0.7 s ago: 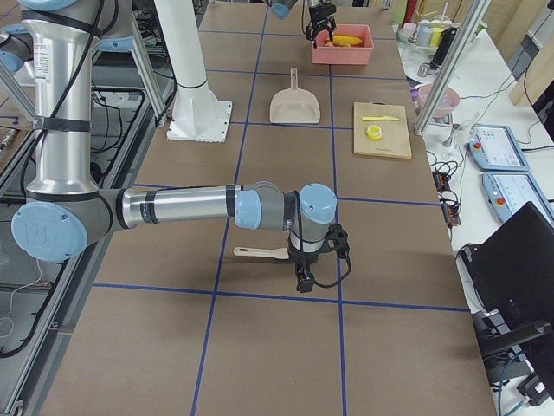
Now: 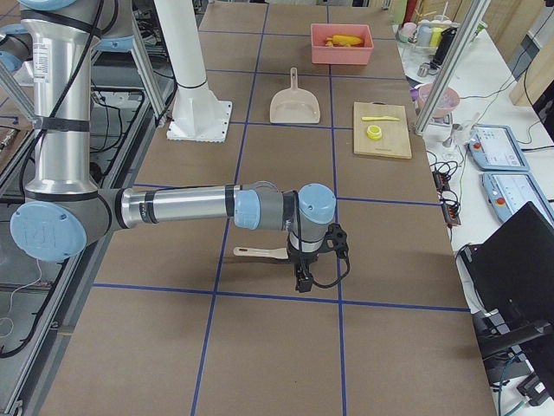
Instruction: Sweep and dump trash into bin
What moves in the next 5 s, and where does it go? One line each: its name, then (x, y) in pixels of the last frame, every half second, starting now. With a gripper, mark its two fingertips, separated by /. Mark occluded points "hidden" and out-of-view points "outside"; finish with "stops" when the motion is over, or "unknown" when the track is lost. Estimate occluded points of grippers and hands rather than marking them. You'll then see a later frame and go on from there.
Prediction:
robot's left gripper: outside/(324, 9) outside outside outside stops

